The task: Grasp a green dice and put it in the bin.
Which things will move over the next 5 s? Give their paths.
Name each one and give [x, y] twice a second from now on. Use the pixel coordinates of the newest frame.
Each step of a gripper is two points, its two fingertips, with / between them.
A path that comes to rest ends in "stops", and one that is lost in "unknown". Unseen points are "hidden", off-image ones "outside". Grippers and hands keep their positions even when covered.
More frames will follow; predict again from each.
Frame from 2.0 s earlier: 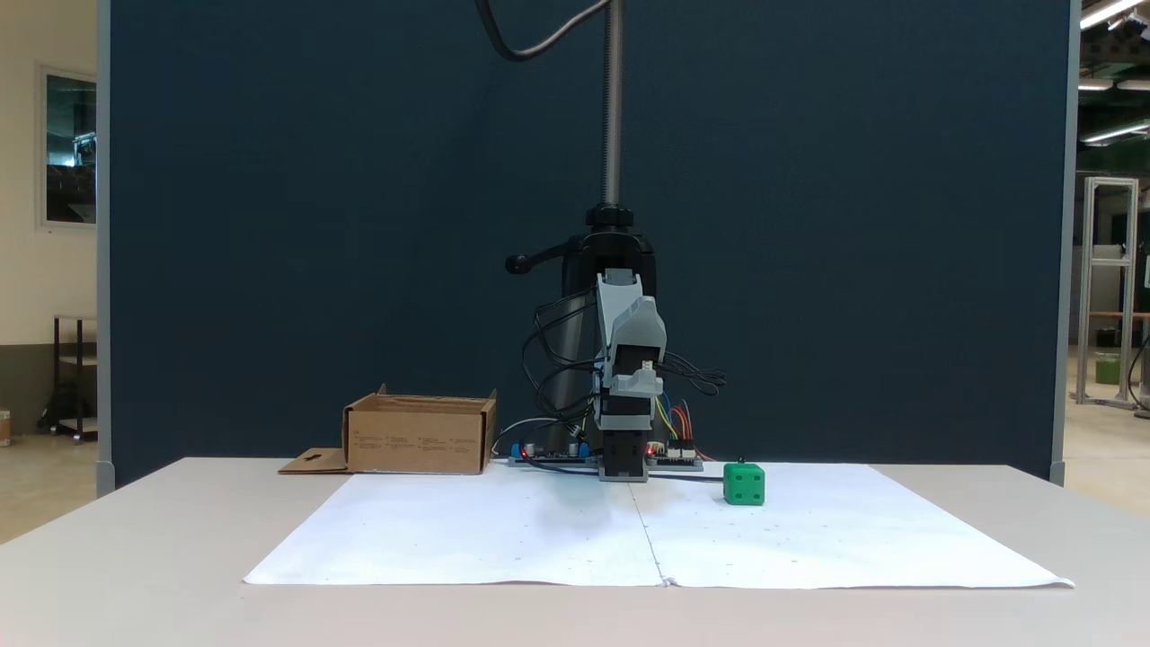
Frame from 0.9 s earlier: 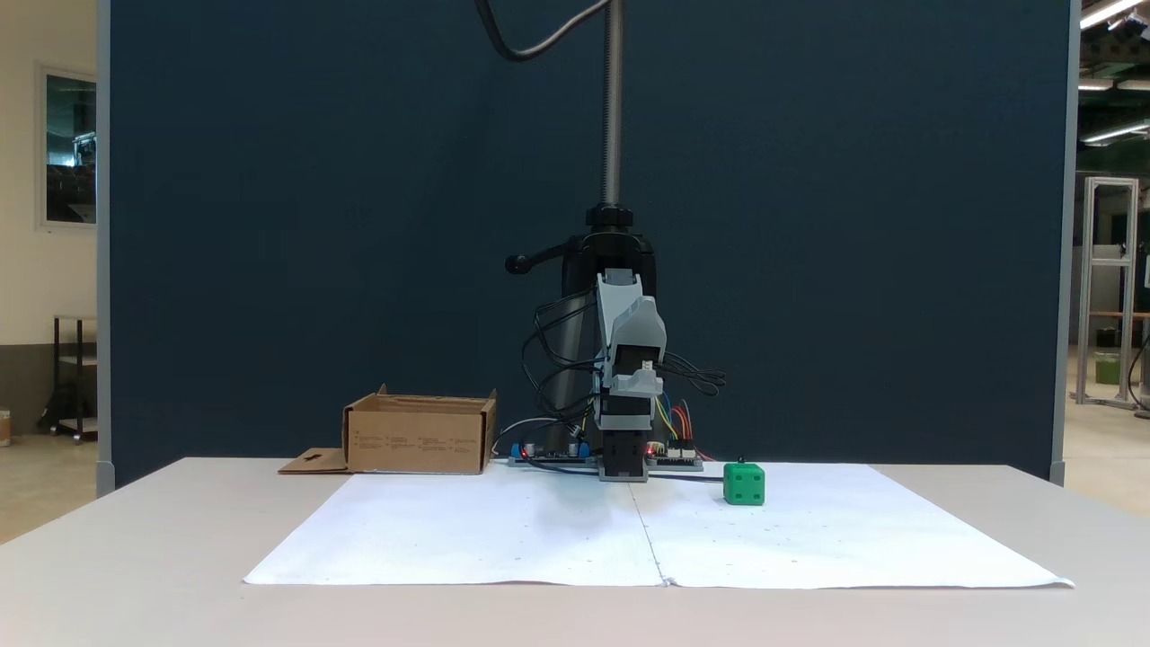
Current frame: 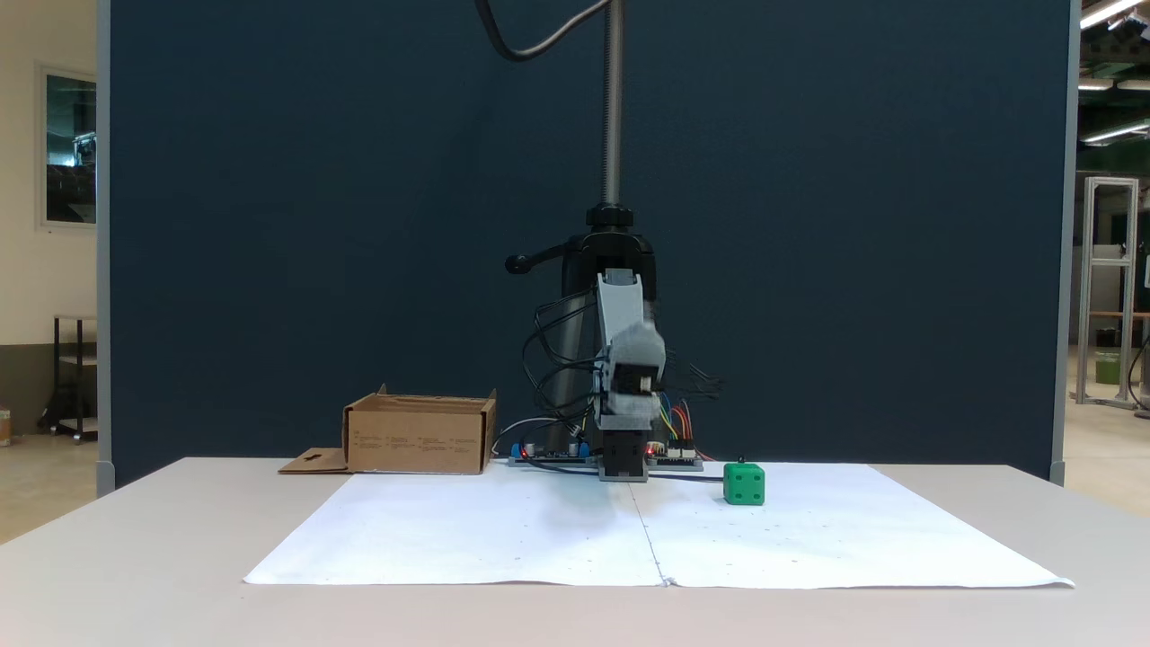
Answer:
gripper: [638, 258]/[647, 308] [659, 227]/[661, 291] [758, 309]/[725, 357] [764, 364]/[714, 386] [777, 376]/[725, 397] [796, 404]/[744, 418] [837, 418]/[793, 434] [845, 446]/[800, 460] [845, 458]/[800, 471] [844, 479]/[798, 489] [845, 482]/[802, 493]

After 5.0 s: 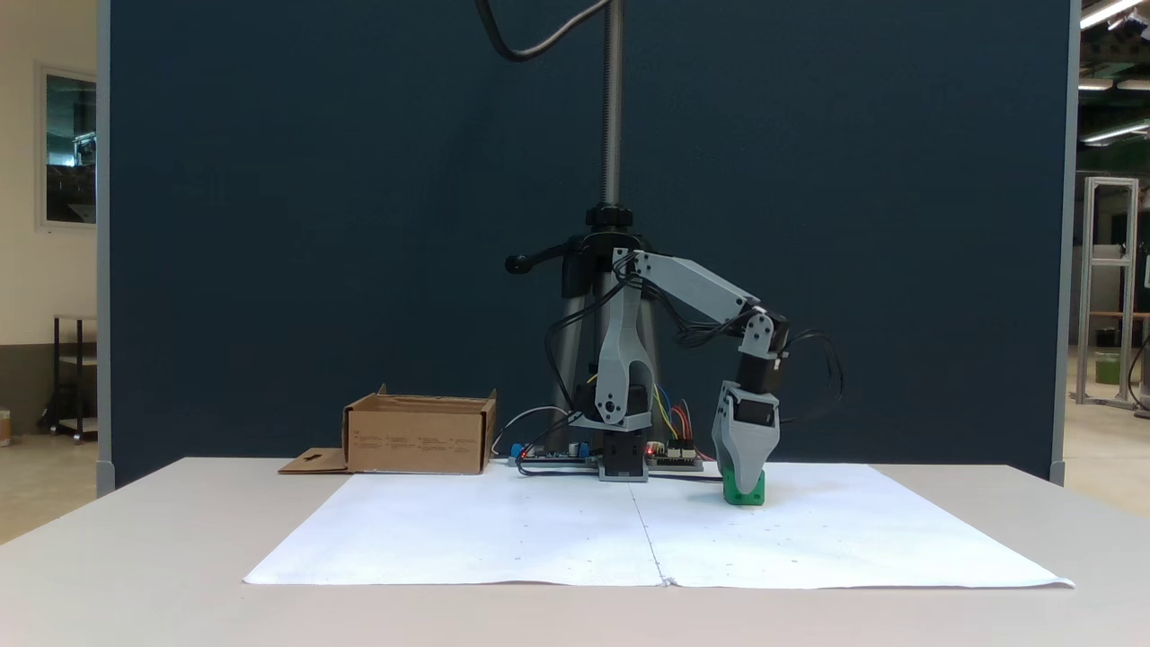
green dice: [744, 483] [744, 483] [744, 483] [744, 483] [743, 483] [702, 462] [604, 415] [507, 367] [437, 348] [406, 372] hidden
gripper: [846, 480]/[802, 491] [846, 486]/[806, 498] [857, 481]/[818, 497] [851, 478]/[810, 497] [834, 486]/[811, 497] [830, 439]/[809, 453] [753, 359]/[726, 377] [493, 293]/[492, 322] [359, 255]/[365, 281] [356, 312]/[362, 332] [350, 313]/[365, 350]

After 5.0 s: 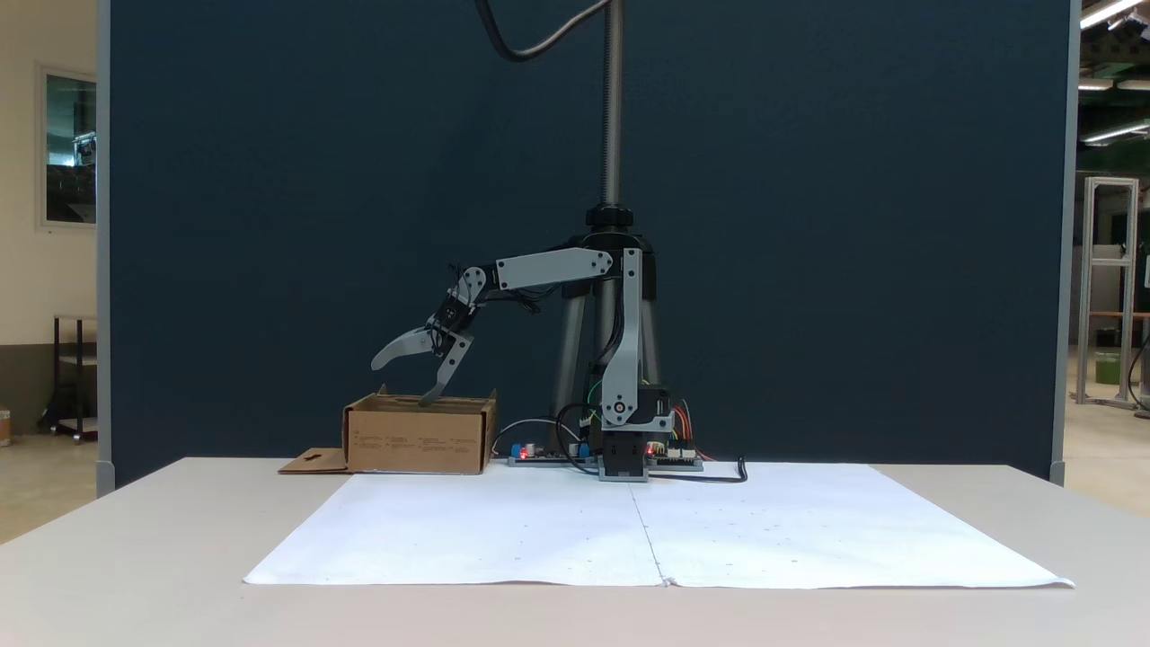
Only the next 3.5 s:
gripper: [350, 313]/[365, 350] [323, 225]/[334, 275] [424, 174]/[426, 237] [642, 273]/[637, 335] [646, 321]/[641, 381] [642, 335]/[638, 394] [640, 289]/[638, 344] [637, 253]/[636, 298]

